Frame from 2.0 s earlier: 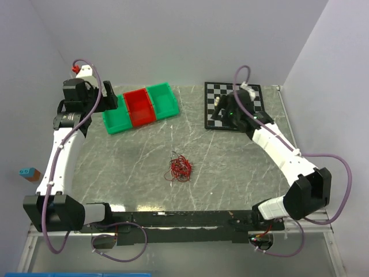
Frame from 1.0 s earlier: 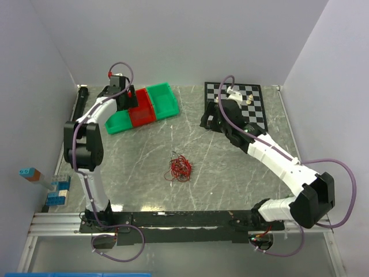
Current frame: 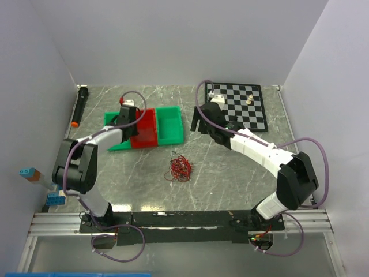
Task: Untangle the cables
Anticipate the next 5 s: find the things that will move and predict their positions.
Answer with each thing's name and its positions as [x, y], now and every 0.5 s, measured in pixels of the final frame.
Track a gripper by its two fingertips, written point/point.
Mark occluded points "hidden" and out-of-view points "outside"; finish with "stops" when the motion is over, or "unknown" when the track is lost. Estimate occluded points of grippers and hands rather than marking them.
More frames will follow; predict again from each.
green and red three-compartment tray: [144, 128] [149, 134] [154, 135] [164, 138] [171, 140] [175, 141] stops
tangle of red, black and white cables: [180, 168] [180, 168] [180, 168] [180, 168] [182, 171] [183, 173] [182, 173] [176, 178] [176, 178] [169, 180] [163, 181]
thin red cable: [180, 168] [180, 168] [180, 168] [180, 168] [182, 171] [183, 173] [182, 173] [176, 178] [176, 178] [169, 180] [162, 181]
thin red cable: [180, 168] [180, 168] [180, 168] [180, 168] [182, 171] [183, 173] [182, 174] [176, 179] [176, 179] [169, 180] [163, 182]
robot's left gripper: [129, 131]/[133, 131] [134, 137]/[138, 137] [139, 141]/[150, 142] [131, 129]/[145, 131] [126, 140]/[137, 143] [129, 148]/[139, 151] [127, 144]/[140, 150] [126, 140]/[140, 151] [140, 145]/[151, 156] [145, 144]/[155, 156] [143, 144]/[154, 156]
robot's right gripper: [194, 124]/[210, 126] [187, 137]/[201, 137] [188, 139]/[195, 139] [203, 148]/[205, 148] [213, 151]/[217, 152] [210, 151]/[222, 153] [186, 162]/[197, 162] [170, 176]/[177, 174] [173, 178]/[184, 172] [173, 176]/[185, 173] [165, 188]/[174, 183]

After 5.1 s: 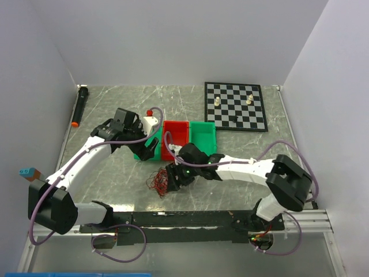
tangle of red, black and white cables: [161, 181] [162, 181] [163, 181] [163, 181] [164, 177] [166, 171] [169, 175] [172, 178] [175, 178] [183, 179] [181, 177]
thin red cable: [161, 181] [162, 181] [163, 181] [163, 181] [163, 176] [164, 168] [162, 168] [162, 155] [150, 134] [139, 94] [149, 115]
thin red cable: [161, 182] [162, 182] [163, 182] [163, 182] [164, 178] [166, 172] [169, 175] [172, 178] [175, 178] [183, 180] [180, 177]
robot's left gripper: [143, 144]/[154, 156] [152, 152]/[160, 165] [162, 161]/[167, 171] [162, 170]/[164, 176] [163, 172]/[163, 172] [164, 161]/[164, 161] [159, 153]/[159, 153] [158, 140]/[158, 140] [137, 114]/[137, 114] [103, 67]/[103, 67] [135, 94]/[135, 94]
robot's right gripper: [167, 189]/[176, 184] [188, 171]/[198, 169] [189, 172]/[198, 171] [189, 172]/[197, 171] [186, 172]/[193, 170] [179, 164]/[190, 161] [173, 169]/[184, 161] [167, 165]/[177, 156] [165, 168]/[176, 160] [163, 173]/[173, 166] [176, 183]/[186, 179]

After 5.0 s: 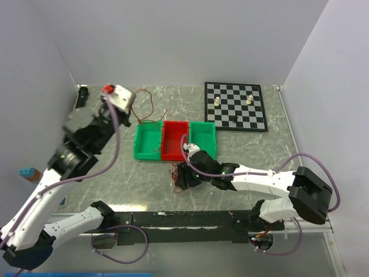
thin red cable: [149, 114] [150, 129] [146, 132] [145, 136] [148, 140] stops
robot's left gripper: [136, 94]/[136, 94] [140, 110]/[140, 110] [128, 109]/[128, 109] [141, 115]/[141, 115] [146, 123]/[146, 123] [150, 129]/[150, 129] [146, 130]/[157, 138] [148, 125]/[162, 140] [172, 170]/[173, 190] [175, 176]/[175, 195] [178, 187]/[178, 194]
robot's right gripper: [176, 183]/[186, 179] [181, 181]/[190, 177] [182, 180]/[190, 177] [182, 180]/[190, 177] [181, 178]/[189, 175] [183, 176]/[191, 173] [183, 174]/[192, 171] [182, 176]/[191, 173] [189, 177]/[195, 176] [195, 183]/[197, 183] [195, 184]/[198, 184]

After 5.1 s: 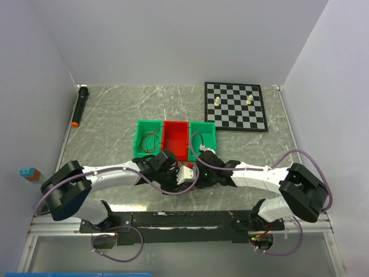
thin red cable: [184, 178] [186, 178] [186, 172] [181, 151] [161, 107] [132, 64] [118, 41] [131, 57] [145, 74] [145, 89] [143, 89]
robot's left gripper: [178, 189]/[178, 194] [182, 187]/[182, 187] [177, 177]/[177, 177] [172, 135]/[172, 135] [139, 77]/[139, 77] [90, 9]/[90, 9] [97, 11]/[97, 11] [146, 63]/[146, 63] [136, 50]/[136, 50] [123, 61]/[123, 61] [128, 62]/[128, 62]

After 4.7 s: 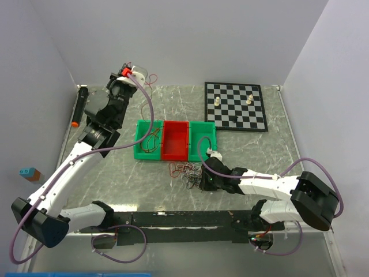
thin red cable: [145, 95] [142, 85] [146, 97] [151, 113] [152, 127] [150, 136] [150, 140] stops
robot's left gripper: [127, 64]/[127, 64] [124, 52]/[124, 52] [129, 68]/[129, 68] [135, 85]/[135, 85] [136, 106]/[136, 106] [129, 126]/[129, 126] [137, 130]/[137, 130] [154, 132]/[154, 132] [149, 140]/[150, 142] [137, 121]/[149, 132] [175, 156]/[178, 172]

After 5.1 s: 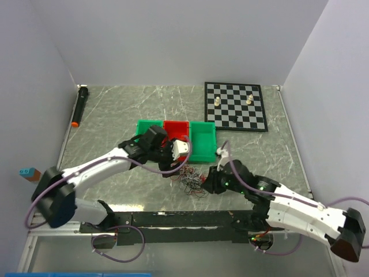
tangle of red, black and white cables: [190, 180] [190, 181] [190, 181] [190, 181] [190, 181] [190, 181] [191, 181] [192, 182] [192, 182] [192, 184] [188, 193]
robot's left gripper: [177, 159]/[180, 174] [174, 162]/[176, 177] [172, 161]/[180, 174] [172, 161]/[179, 169] [174, 165]/[174, 165] [180, 145]/[182, 149] [169, 158]/[170, 171] [175, 162]/[170, 175] [175, 170]/[175, 170] [181, 157]/[181, 157] [183, 154]/[183, 154]
robot's right gripper: [201, 186]/[205, 185] [201, 177]/[207, 176] [196, 175]/[204, 175] [196, 177]/[202, 177] [197, 178]/[202, 178] [201, 180]/[206, 180] [201, 181]/[206, 180] [201, 181]/[206, 180] [201, 180]/[206, 180] [199, 176]/[209, 174] [184, 174]/[194, 167]

